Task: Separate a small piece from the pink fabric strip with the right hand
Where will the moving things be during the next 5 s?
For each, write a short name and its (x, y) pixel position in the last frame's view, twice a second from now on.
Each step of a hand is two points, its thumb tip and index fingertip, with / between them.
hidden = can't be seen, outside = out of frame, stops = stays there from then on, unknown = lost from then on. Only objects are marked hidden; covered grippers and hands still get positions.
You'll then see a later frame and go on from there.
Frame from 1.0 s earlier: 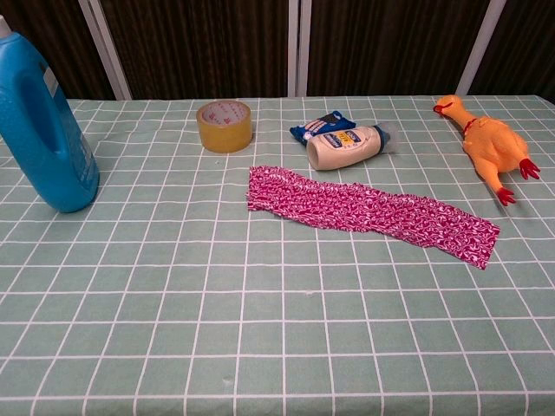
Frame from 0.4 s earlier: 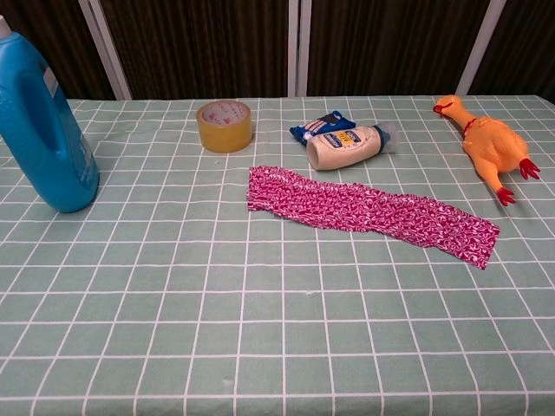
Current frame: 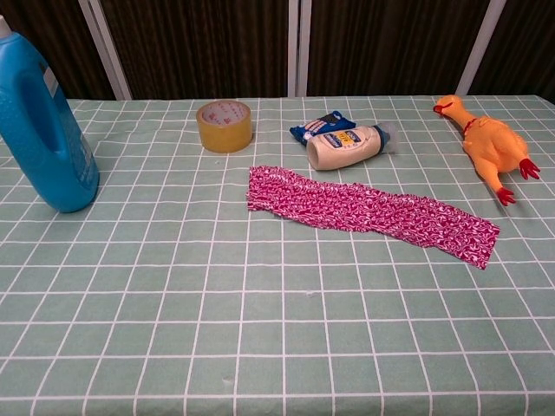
small pink patterned fabric piece: (472, 242) (472, 242) (472, 242) (472, 242) (472, 242) (472, 242) (470, 249) (454, 266) (432, 276) (402, 280) (388, 282)
right robot hand: outside outside outside outside (553, 255)/(493, 211) (540, 272)/(476, 228) (542, 285)/(474, 236) (530, 302)/(456, 250) (509, 312)/(431, 259) (479, 313)/(402, 261) (499, 289)/(421, 236)

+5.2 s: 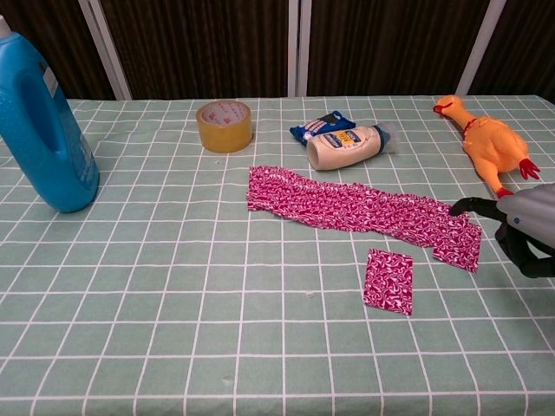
small pink patterned fabric piece: (459, 244) (459, 244) (462, 245) (473, 248) (485, 250) (489, 251) (508, 260) (547, 277) stops
right robot hand: (529, 268)/(451, 213) (538, 278)/(466, 229) (533, 283)/(461, 235) (542, 288)/(487, 242) (553, 291)/(509, 245) (551, 288)/(481, 240) (553, 300)/(499, 250) (553, 315)/(539, 264) outside outside outside

